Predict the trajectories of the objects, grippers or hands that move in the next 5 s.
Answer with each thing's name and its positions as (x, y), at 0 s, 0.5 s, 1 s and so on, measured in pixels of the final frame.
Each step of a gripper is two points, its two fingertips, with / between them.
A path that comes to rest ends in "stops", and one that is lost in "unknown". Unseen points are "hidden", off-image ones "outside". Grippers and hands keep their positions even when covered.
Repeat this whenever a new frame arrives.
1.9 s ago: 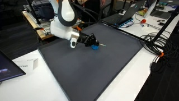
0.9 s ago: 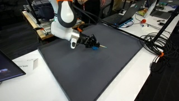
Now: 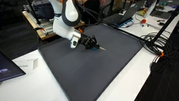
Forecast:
thin stick with teal tip: (102, 48) (101, 49) (100, 48) (100, 47) (99, 44) (98, 42) (98, 40) (100, 41) (103, 43) (106, 45) (107, 47)
gripper: (98, 47)/(99, 47) (97, 48)/(98, 47) (97, 48)/(98, 47) (94, 46)/(95, 45) (93, 43)/(94, 42) (93, 41)/(94, 40) (94, 40)/(95, 39) (97, 38)/(98, 37) (101, 39)/(102, 38) (103, 44)/(104, 43) (104, 47)/(105, 47)

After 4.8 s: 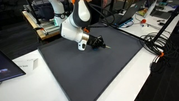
thin stick with teal tip: (107, 47) (107, 48) (107, 49) (105, 50) (102, 50) (98, 51) (94, 51) (90, 50) (88, 47) (87, 43) (88, 39)
gripper: (104, 46)/(104, 45) (104, 49)/(105, 48) (104, 49)/(105, 48) (104, 50)/(105, 49) (102, 51)/(103, 50) (96, 51)/(98, 50) (89, 51)/(90, 50) (85, 50)/(86, 49) (82, 47)/(83, 46) (81, 43)/(82, 42) (84, 37)/(85, 36)

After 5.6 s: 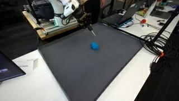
thin stick with teal tip: (93, 33) (95, 34) (95, 34) (95, 34) (95, 33) (98, 28) (100, 26) (101, 28) (102, 28) (104, 29) (105, 31)
gripper: (90, 31)/(91, 30) (93, 31)/(94, 30) (93, 31)/(94, 30) (95, 30)/(96, 29) (94, 31)/(95, 30) (98, 23)/(99, 23) (101, 21)/(102, 22) (102, 25)/(103, 25) (103, 24)/(104, 25) (106, 24)/(106, 25) (107, 27)/(108, 28)

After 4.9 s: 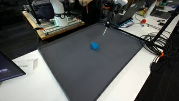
blue clay lump: (95, 46) (95, 46) (95, 46) (95, 46) (95, 46) (95, 46) (95, 46) (95, 46) (94, 46) (94, 46) (98, 44)
thin stick with teal tip: (105, 31) (105, 33) (103, 35) (101, 39) (101, 40) (101, 41) (100, 43) (99, 44) (99, 45) (98, 45) (101, 42)
gripper: (107, 27)/(108, 27) (108, 29)/(108, 29) (105, 32)/(106, 32) (103, 36)/(104, 36) (103, 37)/(104, 37) (103, 39)/(104, 39) (102, 41)/(103, 41) (101, 42)/(102, 42) (100, 44)/(100, 43) (100, 44)/(100, 43) (103, 40)/(103, 40)

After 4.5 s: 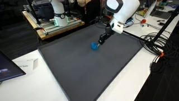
blue clay lump: (94, 46) (98, 43) (102, 43) (101, 42) (99, 41) (98, 41) (98, 41) stops
thin stick with teal tip: (98, 45) (101, 41) (103, 37) (102, 35) (101, 34) (101, 33) (102, 32) (104, 30) (106, 28) stops
gripper: (100, 43)/(100, 43) (103, 40)/(104, 39) (105, 34)/(106, 34) (102, 34)/(103, 34) (101, 32)/(102, 32) (100, 29)/(101, 29) (100, 28)/(101, 28) (104, 27)/(105, 26) (107, 23)/(108, 23) (107, 24)/(107, 23) (106, 25)/(107, 24)

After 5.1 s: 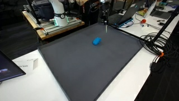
thin stick with teal tip: (106, 28) (106, 30) (107, 32) (107, 34) (108, 35) (107, 36) (107, 37) (106, 38) stops
gripper: (106, 25)/(107, 24) (107, 26)/(107, 26) (107, 29)/(107, 28) (107, 31)/(107, 31) (107, 32)/(107, 32) (106, 33)/(106, 33) (105, 34)/(105, 34) (105, 35)/(105, 34) (105, 36)/(105, 35) (106, 36)/(106, 35) (106, 36)/(107, 35)

